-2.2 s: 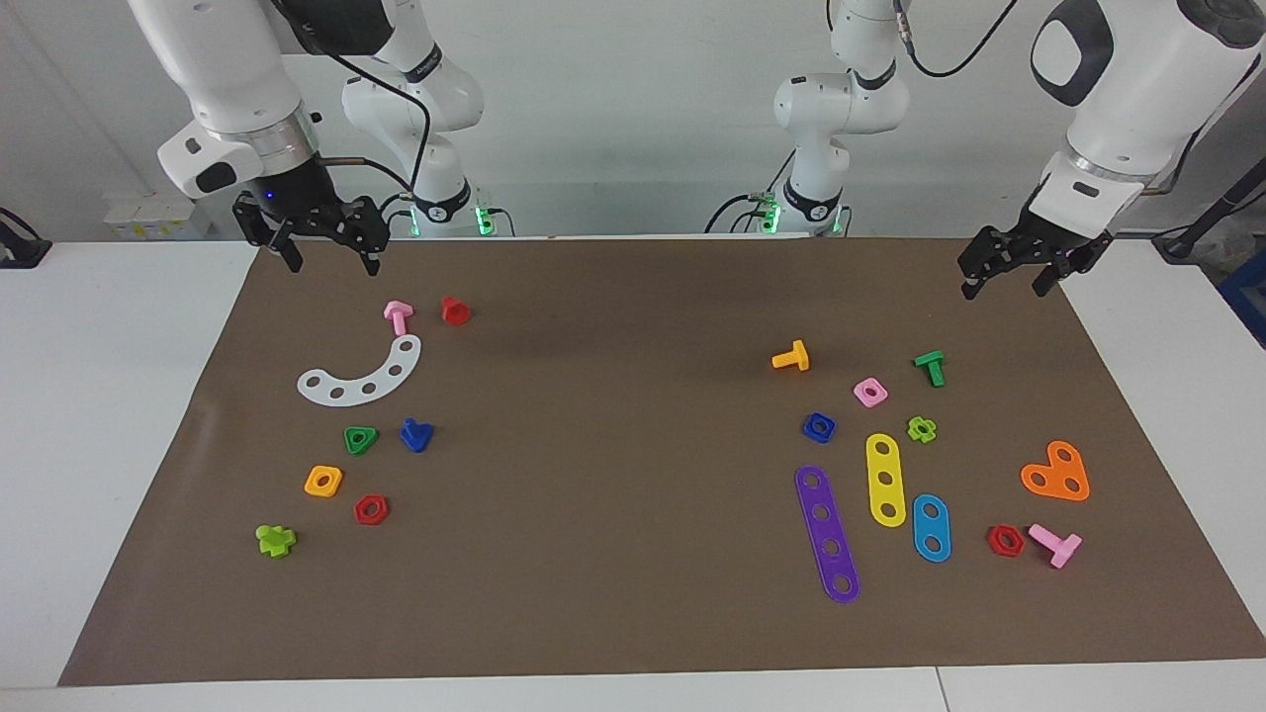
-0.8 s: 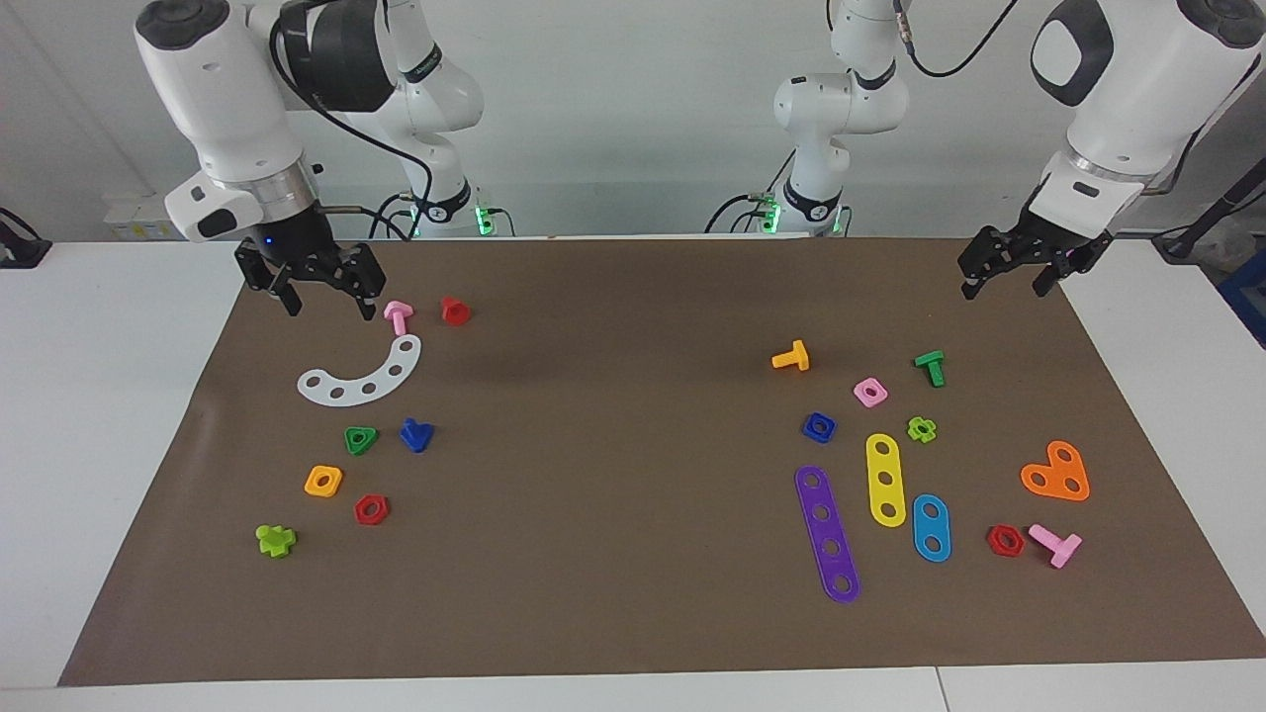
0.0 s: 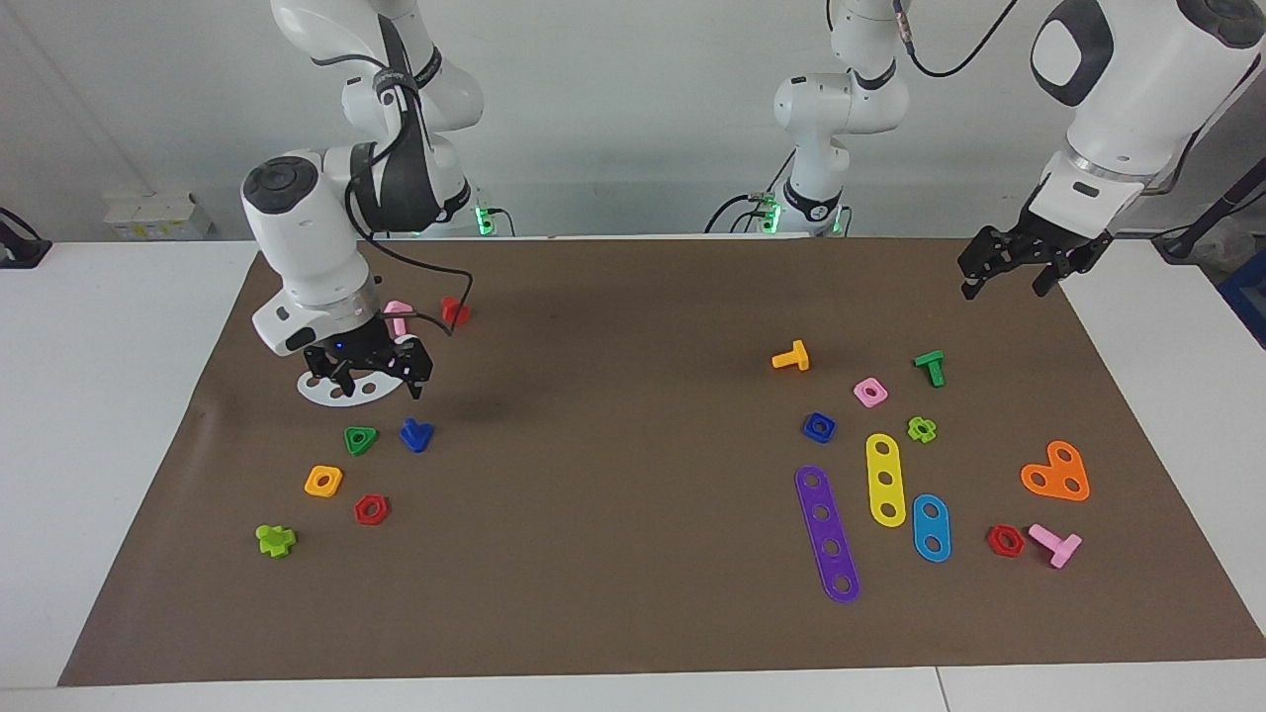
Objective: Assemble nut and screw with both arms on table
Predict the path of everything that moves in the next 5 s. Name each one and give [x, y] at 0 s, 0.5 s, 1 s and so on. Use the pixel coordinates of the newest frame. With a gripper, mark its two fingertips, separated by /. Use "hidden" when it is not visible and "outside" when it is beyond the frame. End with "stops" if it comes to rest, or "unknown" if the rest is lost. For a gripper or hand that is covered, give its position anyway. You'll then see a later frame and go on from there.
blue screw: [417, 435] [417, 435] [417, 435] [418, 435] [443, 432] [527, 421] [614, 409] [627, 405] stops
robot's left gripper: [973, 292]/[1040, 289] [973, 292]/[1040, 289] [973, 292]/[1040, 289] [973, 292]/[1040, 289] [973, 292]/[1040, 289] [970, 293]/[1037, 289] [946, 310]/[1012, 309] [857, 403]/[917, 410] [820, 425]/[866, 446] [795, 413]/[835, 437] [802, 412]/[838, 436]
robot's right gripper: [352, 390]/[414, 393] [373, 428]/[430, 430] [381, 427]/[437, 424] [400, 428]/[425, 425] [417, 428]/[428, 426] [527, 411]/[538, 410] [608, 401]/[619, 400] [615, 397]/[635, 396] [557, 369]/[615, 373] [451, 332]/[511, 343] [360, 331]/[426, 338]

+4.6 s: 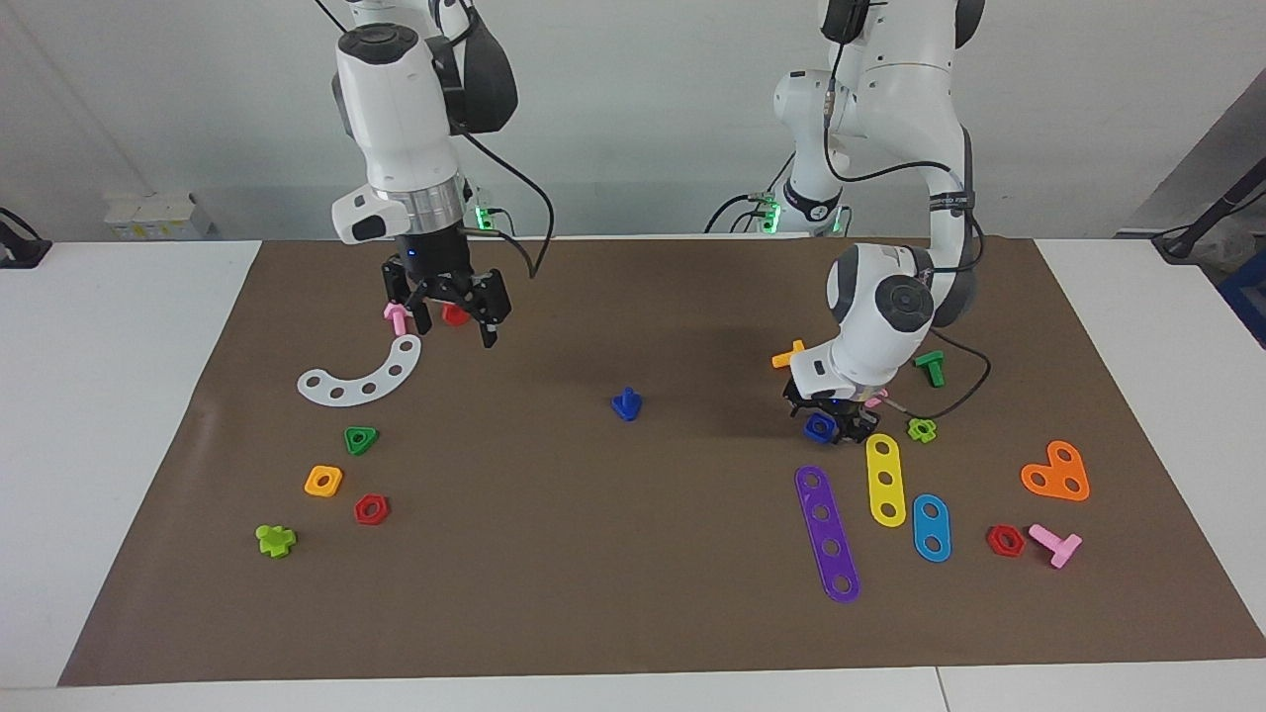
blue square nut: [819, 427] [819, 427] [812, 427] [736, 416] [671, 394] [633, 383] stops
robot's left gripper: [797, 414]/[836, 438] [805, 415]/[835, 435] [800, 421]/[825, 430] [723, 414]/[749, 415] [636, 384]/[662, 385] [615, 384]/[641, 386] [612, 386]/[638, 387] [612, 386]/[637, 387] [606, 386]/[641, 388] [639, 396]/[694, 393] [879, 394]/[934, 382]
robot's right gripper: [428, 331]/[488, 343] [345, 330]/[412, 336] [327, 308]/[398, 308] [302, 294]/[374, 291] stops

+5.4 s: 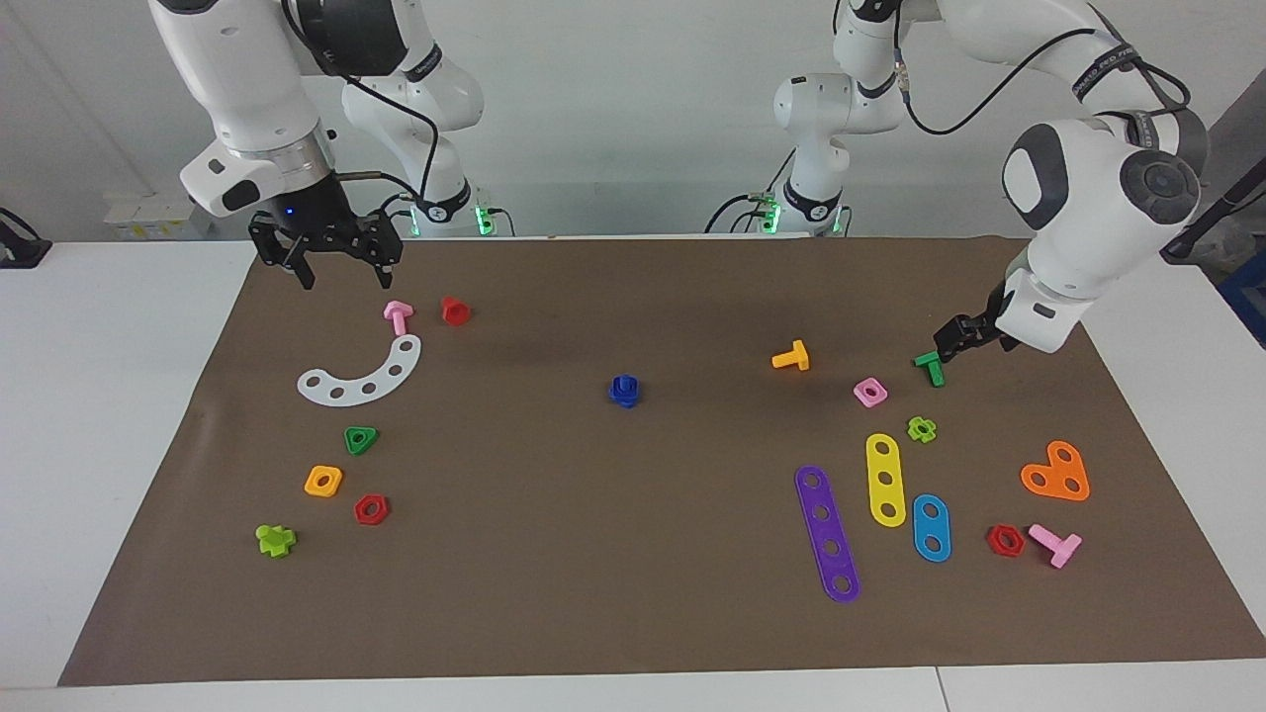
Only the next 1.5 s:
robot's left gripper: [948, 357]/[1006, 345] [962, 307]/[1026, 297] [969, 302]/[1033, 297] [968, 295]/[1030, 290]

